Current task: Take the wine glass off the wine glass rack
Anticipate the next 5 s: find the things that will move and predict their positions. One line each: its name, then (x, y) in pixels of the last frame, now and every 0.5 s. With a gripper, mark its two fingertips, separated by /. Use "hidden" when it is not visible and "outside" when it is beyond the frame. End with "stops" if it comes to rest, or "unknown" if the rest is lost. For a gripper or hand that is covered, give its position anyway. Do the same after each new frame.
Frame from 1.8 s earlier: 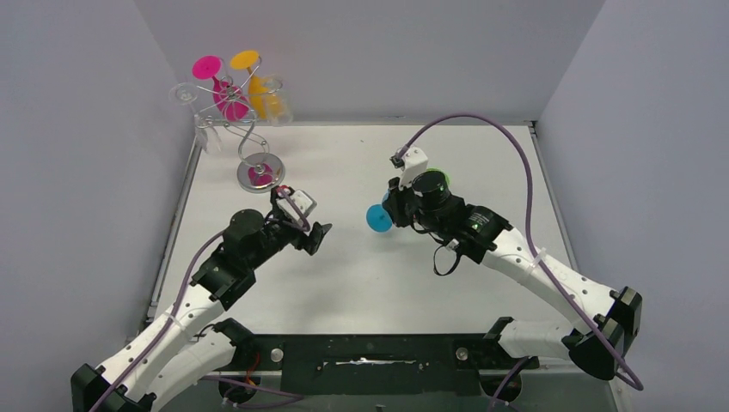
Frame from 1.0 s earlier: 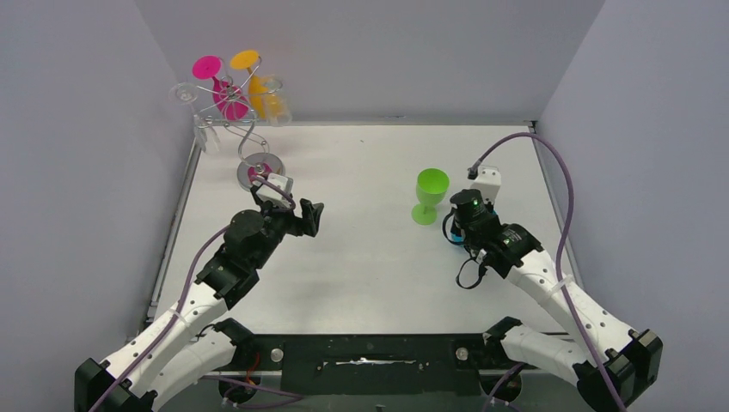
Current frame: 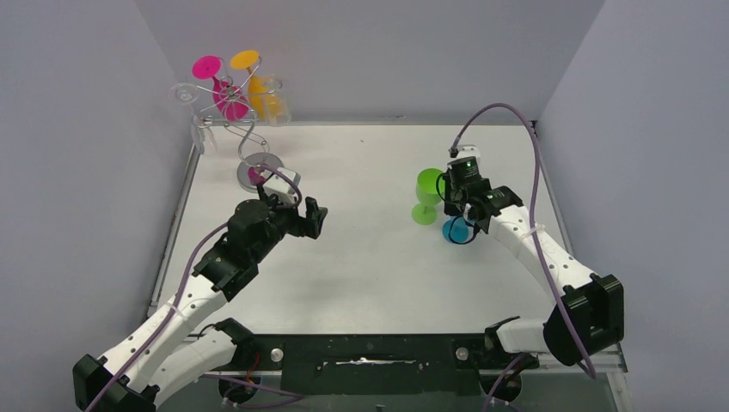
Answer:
robot's left gripper: (298, 200)/(325, 209) (297, 203)/(324, 213) (297, 204)/(324, 214) (299, 205)/(326, 215) (300, 197)/(329, 208) (281, 129)/(312, 133) (253, 85)/(283, 81) (251, 87)/(275, 78) (254, 85)/(273, 77) (256, 87)/(272, 79) (264, 85)/(275, 78)
robot's right gripper: (450, 205)/(450, 205) (446, 199)/(447, 199) (446, 200)/(447, 200) (444, 193)/(449, 193) (444, 185)/(454, 186) (436, 194)/(456, 199) (436, 190)/(460, 197) (441, 190)/(466, 198) stops

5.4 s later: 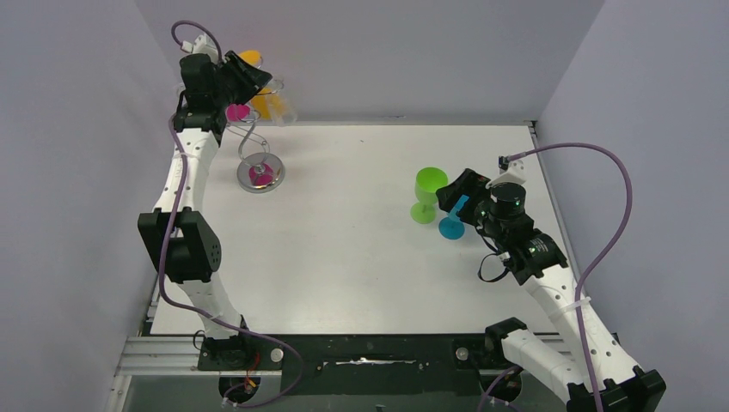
robot's right gripper: (438, 191)/(462, 202) (438, 191)/(462, 202) (439, 192)/(463, 203) (439, 193)/(462, 204) (439, 193)/(462, 204) (439, 193)/(462, 204) (438, 193)/(462, 205) (428, 191)/(449, 199) (356, 131)/(373, 134) (313, 92)/(325, 93) (303, 87)/(308, 87)

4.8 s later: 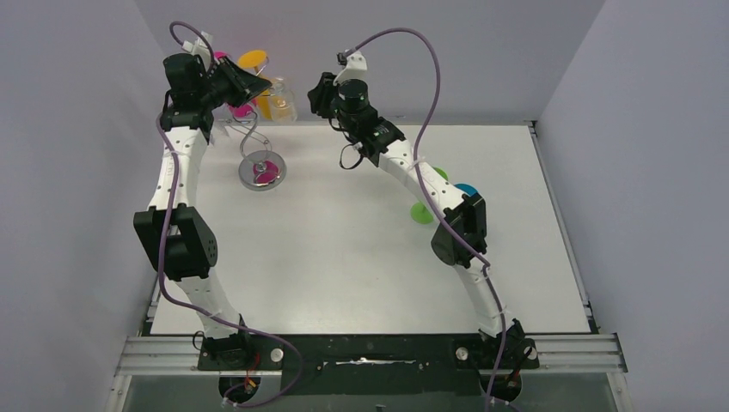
robot's left gripper: (269, 84)/(270, 83) (270, 85)/(271, 85) (271, 86)/(272, 85) (273, 88)/(274, 87) (274, 87)/(275, 87) (276, 87)/(277, 86) (282, 90)/(283, 89) (288, 90)/(288, 90) (283, 92)/(288, 88) (261, 82)/(268, 77) (259, 87)/(267, 80)
robot's right gripper: (308, 92)/(314, 93) (298, 89)/(302, 89) (295, 90)/(298, 90) (294, 97)/(296, 97) (293, 99)/(296, 98) (290, 101)/(293, 100) (291, 102)/(294, 100) (290, 103)/(293, 101) (307, 112)/(323, 105) (353, 144)/(375, 132) (389, 171)/(413, 160)

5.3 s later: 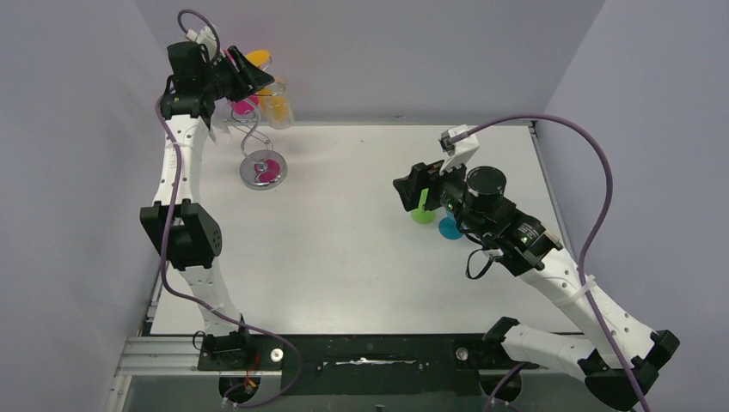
robot's left gripper: (264, 85)/(272, 79) (268, 84)/(275, 78) (274, 82)/(278, 78) (279, 80)/(279, 80) (278, 77)/(278, 77) (270, 78)/(270, 78) (266, 75)/(266, 75) (266, 75)/(266, 75) (266, 80)/(266, 80) stops
robot's right gripper: (395, 181)/(419, 172) (396, 187)/(420, 180) (396, 188)/(420, 180) (396, 190)/(422, 183) (397, 189)/(423, 183) (396, 193)/(422, 188) (396, 195)/(422, 190) (396, 199)/(422, 195) (398, 200)/(424, 196) stops

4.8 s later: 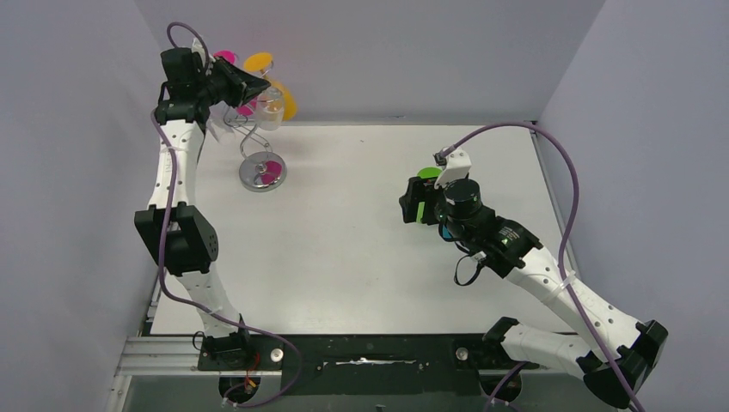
clear wine glass: (269, 108) (266, 113) (264, 118) (261, 123) (260, 126) (257, 127) (260, 127) (262, 130) (259, 134) (253, 137) (250, 137)
pink wine glass: (238, 88) (242, 88) (246, 88) (249, 88) (255, 90) stops
orange wine glass: (273, 90) (276, 95) (278, 100) (280, 106) (284, 110) (283, 113) stops
clear flute glass: (203, 109) (206, 105) (209, 102) (212, 98) (217, 95) stops
robot's left gripper: (268, 83)/(268, 83) (267, 84)/(267, 84) (264, 94)/(264, 94) (260, 100)/(260, 99) (253, 105)/(254, 105) (250, 104)/(250, 104) (255, 106)/(255, 105) (264, 106)/(264, 106) (253, 111)/(253, 111) stops

